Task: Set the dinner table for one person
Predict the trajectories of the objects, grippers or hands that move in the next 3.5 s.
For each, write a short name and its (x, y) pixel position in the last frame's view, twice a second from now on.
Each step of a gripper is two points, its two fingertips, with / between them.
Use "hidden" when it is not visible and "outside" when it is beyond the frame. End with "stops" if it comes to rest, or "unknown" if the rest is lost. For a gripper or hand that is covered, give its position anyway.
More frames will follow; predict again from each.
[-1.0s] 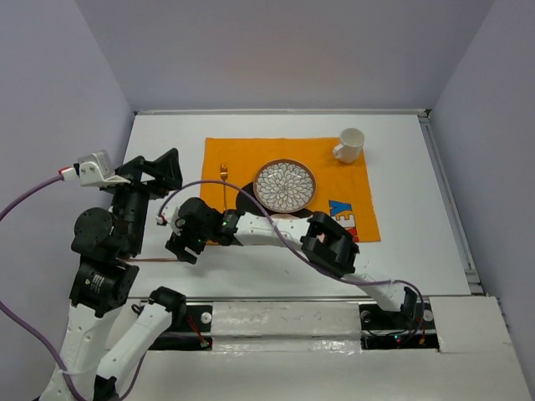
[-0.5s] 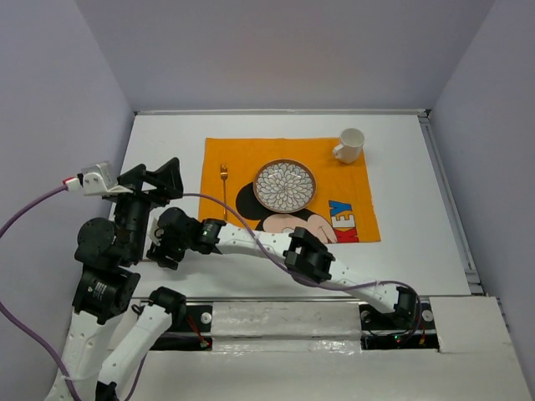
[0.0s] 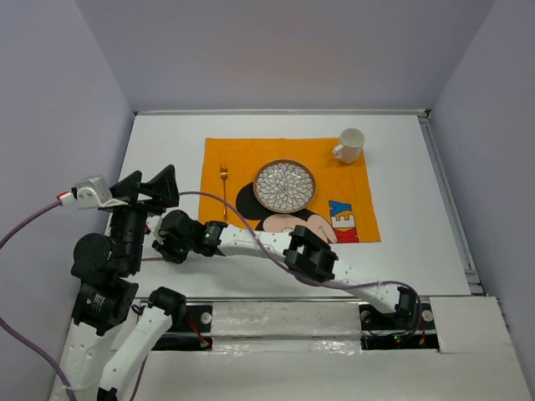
copper table knife: (147, 259) (160, 254) (192, 202) (300, 168) (331, 178) (330, 186) stops
robot's left gripper: (141, 169)/(172, 163) (141, 169)/(172, 164) (136, 168)/(168, 163) (162, 179)/(192, 175) (166, 185)/(196, 181) (167, 185)/(197, 181) (168, 184)/(198, 181) (171, 179)/(201, 179)
robot's right gripper: (166, 260)/(167, 258) (185, 262)/(185, 262) (198, 218)/(198, 218) (313, 186)/(313, 186) (335, 192)/(335, 192) (334, 197)/(334, 197) (326, 195)/(345, 198) (347, 158)/(372, 160)

